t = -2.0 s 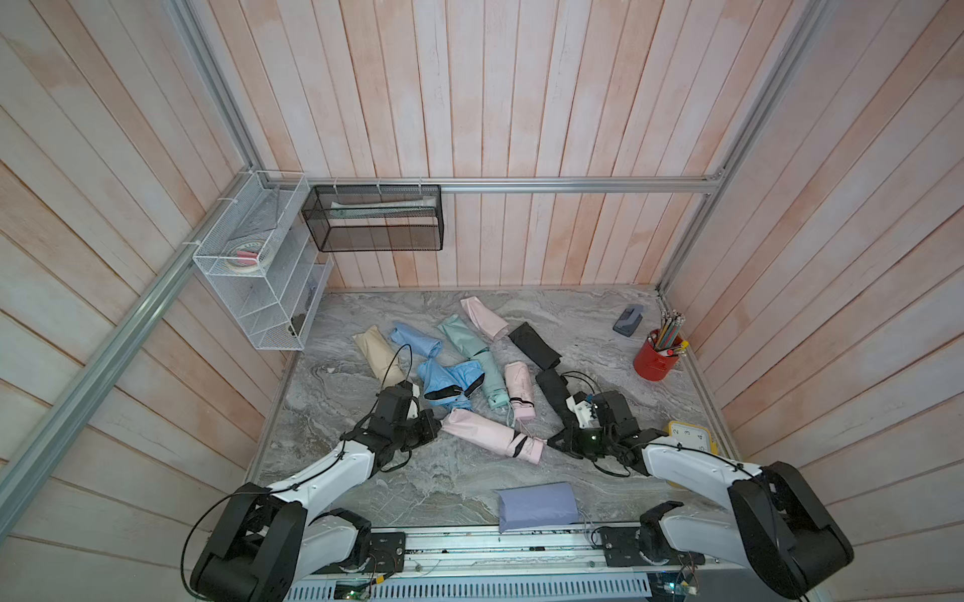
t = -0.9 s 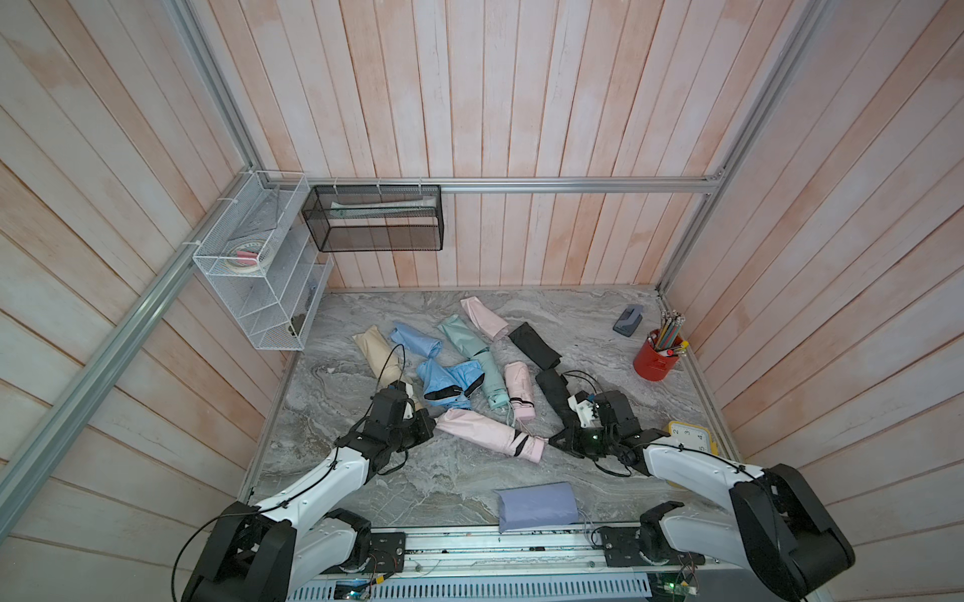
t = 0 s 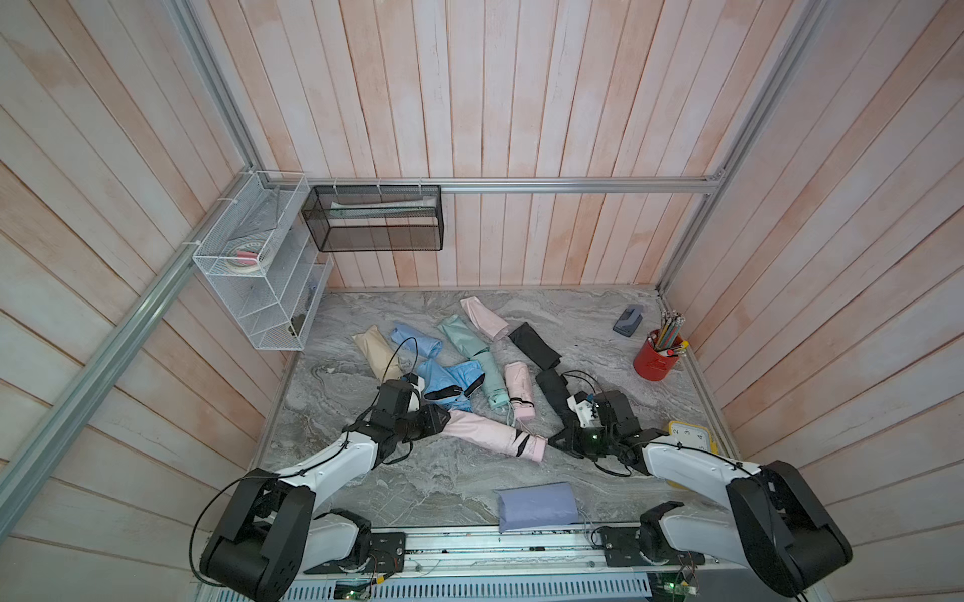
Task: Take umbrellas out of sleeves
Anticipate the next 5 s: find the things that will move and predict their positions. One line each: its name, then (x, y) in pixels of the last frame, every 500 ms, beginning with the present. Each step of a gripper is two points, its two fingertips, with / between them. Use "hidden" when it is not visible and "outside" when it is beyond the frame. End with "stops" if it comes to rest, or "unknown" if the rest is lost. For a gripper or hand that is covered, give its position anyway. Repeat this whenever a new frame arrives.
pink umbrella sleeve: (477, 430) (477, 430) (475, 430) (468, 429) (465, 427) (459, 427) (452, 428) stops
pink umbrella with black strap: (512, 441) (512, 441) (513, 441) (515, 441) (517, 441) (519, 441) (523, 439) (530, 433) stops
robot's left gripper: (437, 421)/(450, 417) (448, 419)/(448, 419) (440, 419)/(440, 419) (435, 415)/(436, 415) (433, 415)/(433, 415) (428, 414)/(428, 414) (420, 416)/(420, 416) (409, 417)/(424, 408) (424, 407)/(437, 403) (474, 439)/(485, 442) (485, 504)/(497, 511)
robot's right gripper: (549, 442)/(549, 442) (549, 442)/(549, 442) (551, 442)/(551, 443) (553, 443)/(553, 443) (554, 443)/(554, 443) (556, 441)/(556, 442) (559, 436)/(559, 436) (554, 409)/(555, 410) (548, 413)/(558, 414) (539, 464)/(552, 464) (554, 483)/(569, 486)

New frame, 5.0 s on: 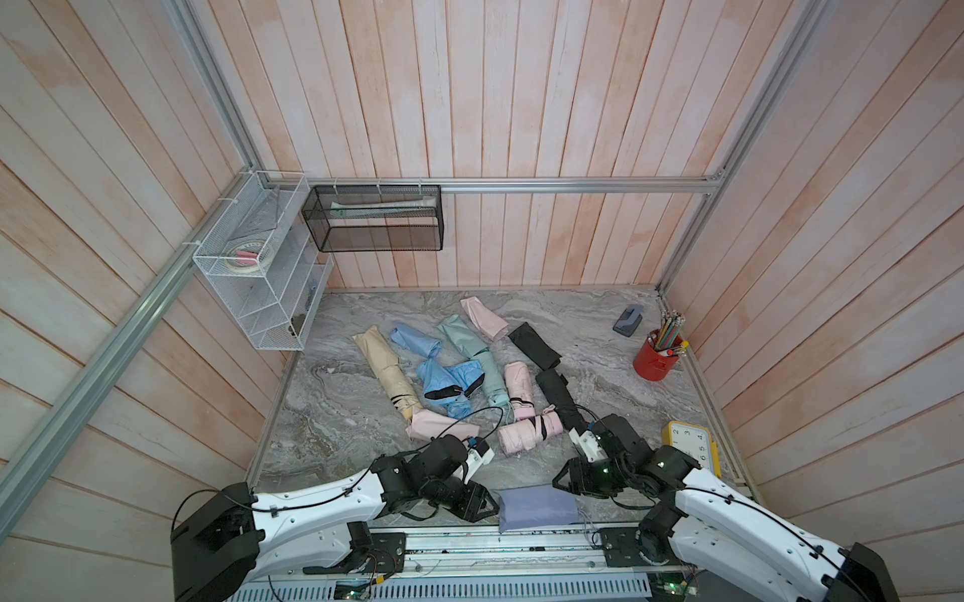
purple umbrella sleeve: (538, 506) (526, 494) (515, 483) (509, 475) (505, 468) (502, 462) stops
robot's left gripper: (485, 504)/(497, 511) (492, 505)/(505, 512) (489, 482)/(500, 485) (469, 451)/(482, 452) (464, 444)/(477, 445) (463, 441)/(476, 442) (462, 440)/(475, 441) (462, 439)/(475, 440) (462, 443)/(474, 443) (460, 451)/(473, 451) (460, 481)/(472, 482)
robot's right gripper: (554, 483)/(569, 486) (559, 509)/(572, 514) (543, 495)/(555, 501) (524, 440)/(535, 444) (543, 453)/(558, 454) (544, 478)/(562, 475) (546, 483)/(560, 480) (553, 488)/(562, 485) (552, 485)/(553, 485) (545, 448)/(545, 448) (542, 452)/(542, 452)

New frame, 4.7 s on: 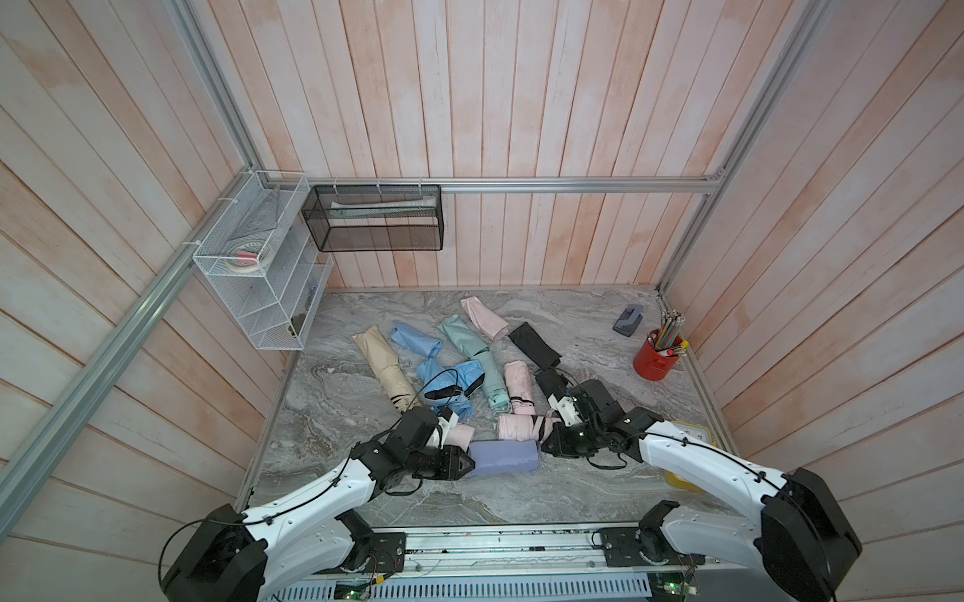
robot's right gripper: (542, 448)/(542, 448) (541, 452)/(542, 452) (541, 452)/(542, 452) (541, 452)/(542, 452) (541, 452)/(542, 452) (541, 452)/(542, 452) (548, 462)/(549, 462) (559, 462)/(559, 462) (566, 457)/(566, 457) stops

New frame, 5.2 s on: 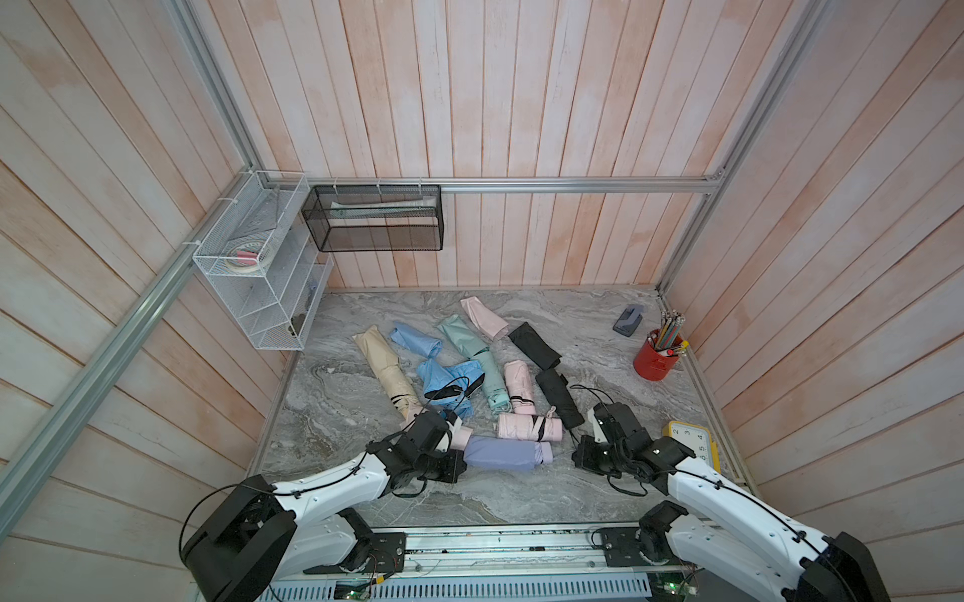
purple umbrella sleeve: (499, 455) (502, 455) (503, 455) (506, 456) (508, 456) (511, 457) (515, 458) stops
lavender folded umbrella: (518, 455) (521, 455) (524, 455) (527, 456) (527, 458) (531, 459) (534, 461) stops
robot's left gripper: (464, 467)/(465, 467) (462, 456)/(474, 458) (465, 454)/(478, 455) (470, 446)/(483, 447) (475, 431)/(488, 431) (480, 422)/(493, 421) (474, 413)/(487, 411) (468, 436)/(481, 433) (482, 444)/(495, 442) (485, 442)/(498, 440) (491, 438)/(492, 438)
robot's right gripper: (574, 456)/(574, 456) (574, 465)/(575, 465) (577, 469)/(577, 469) (581, 474)/(582, 474) (575, 474)/(575, 475) (573, 468)/(574, 468) (574, 468)/(574, 468) (589, 477)/(589, 477) (582, 480)/(582, 481) stops

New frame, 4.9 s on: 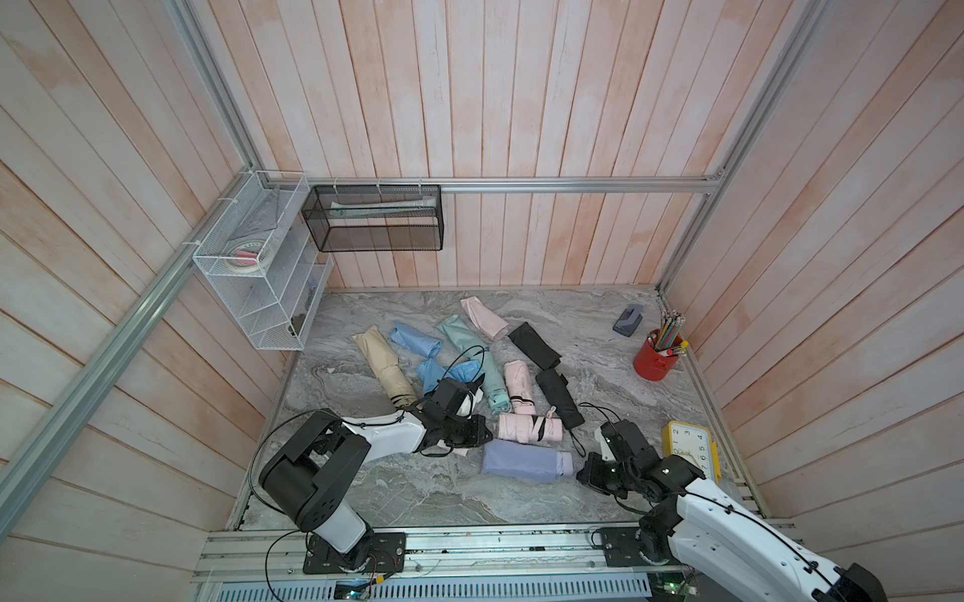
purple umbrella sleeve: (520, 461) (518, 461) (515, 461) (511, 462) (507, 462) (503, 462) (499, 462) stops
robot's left gripper: (490, 438)/(492, 438) (491, 438)/(491, 438) (488, 438)/(489, 438) (484, 441)/(484, 441) (476, 442)/(476, 442) (473, 442)/(473, 442) (469, 444)/(469, 444) (464, 448)/(464, 448) (458, 448)/(464, 448) (453, 458)/(461, 457) (455, 471)/(465, 469)

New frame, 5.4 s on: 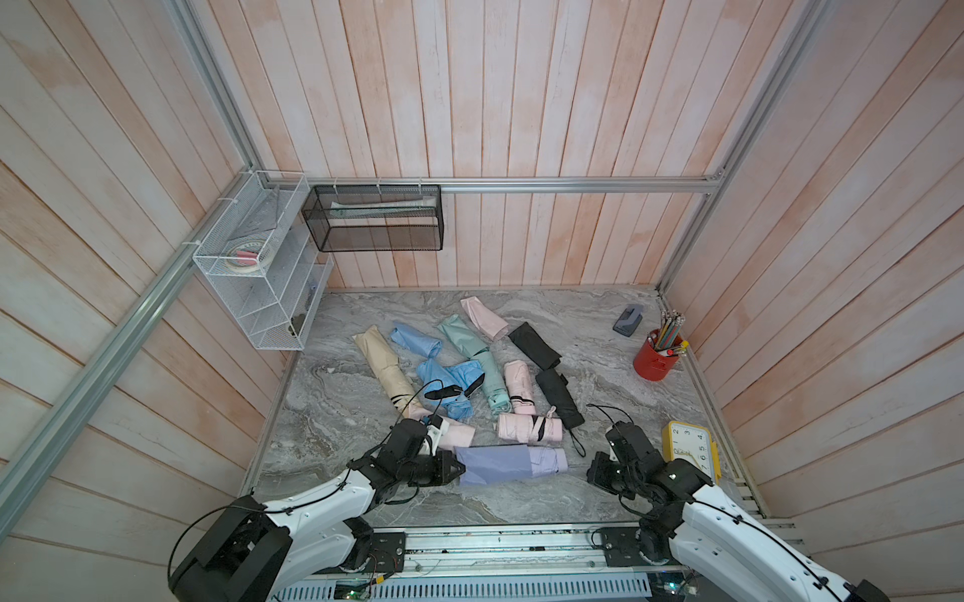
purple umbrella sleeve: (494, 464) (491, 464) (487, 464) (482, 463) (477, 460) (471, 456) (464, 456) (459, 463) (463, 463) stops
robot's left gripper: (464, 470)/(464, 470) (461, 467)/(462, 467) (457, 466)/(457, 465) (452, 465)/(453, 465) (448, 461)/(448, 461) (441, 458)/(441, 458) (434, 463)/(435, 463) (426, 475)/(426, 475) (425, 463)/(439, 457) (424, 443)/(449, 435) (405, 415)/(433, 411)
robot's right gripper: (589, 473)/(589, 473) (590, 472)/(590, 472) (590, 471)/(591, 471) (593, 472)/(594, 472) (596, 472)/(596, 472) (596, 472)/(597, 472) (598, 470)/(598, 470) (597, 463)/(597, 464) (589, 447)/(595, 450) (588, 439)/(597, 444) (607, 400)/(619, 406)

